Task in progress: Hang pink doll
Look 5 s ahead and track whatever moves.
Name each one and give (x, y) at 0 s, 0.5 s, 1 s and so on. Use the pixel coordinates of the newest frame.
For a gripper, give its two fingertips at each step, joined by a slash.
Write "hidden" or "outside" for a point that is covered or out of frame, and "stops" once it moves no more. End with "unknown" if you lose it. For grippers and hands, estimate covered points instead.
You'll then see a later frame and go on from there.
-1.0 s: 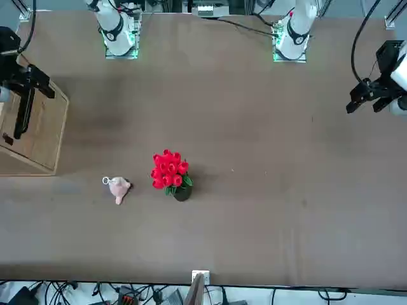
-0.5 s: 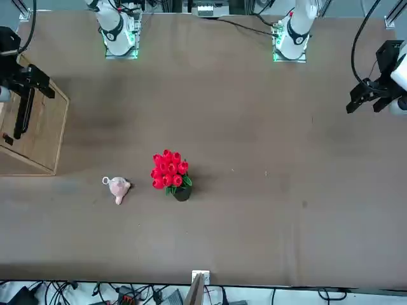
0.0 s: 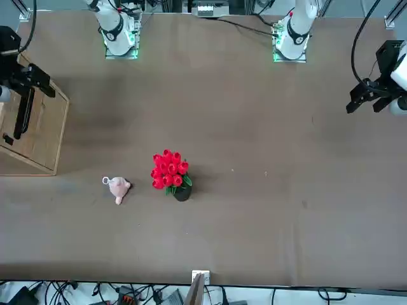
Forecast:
pink doll: (118, 188) (118, 188) (118, 188) (118, 188) (118, 188) (118, 188) (118, 188) (118, 188) (118, 188) (114, 187) (104, 184)
left gripper: (53, 96)/(26, 95) (63, 83)/(37, 83) (78, 116)/(62, 119) (95, 150)/(84, 157) (112, 176)/(102, 184) (122, 187)/(113, 196) (120, 190)/(117, 198) (115, 190)/(120, 199) (112, 190)/(123, 199) (109, 188)/(119, 195) (100, 186)/(110, 193)

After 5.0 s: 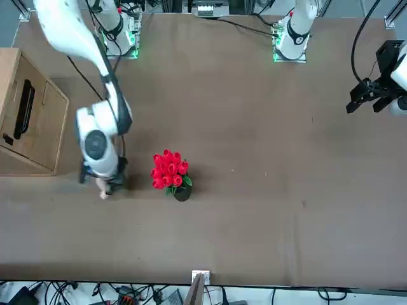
pink doll: (104, 184) (56, 170) (46, 161) (36, 153) (32, 149) (34, 150) stops
left gripper: (100, 186)/(110, 193) (58, 168)/(50, 179) (51, 156)/(45, 166) (44, 144)/(41, 154) (42, 138)/(39, 147) (44, 139)/(41, 148) (43, 139)/(40, 149) (44, 137)/(41, 152) (41, 123)/(42, 146) (44, 122)/(36, 138) (50, 128)/(26, 132)

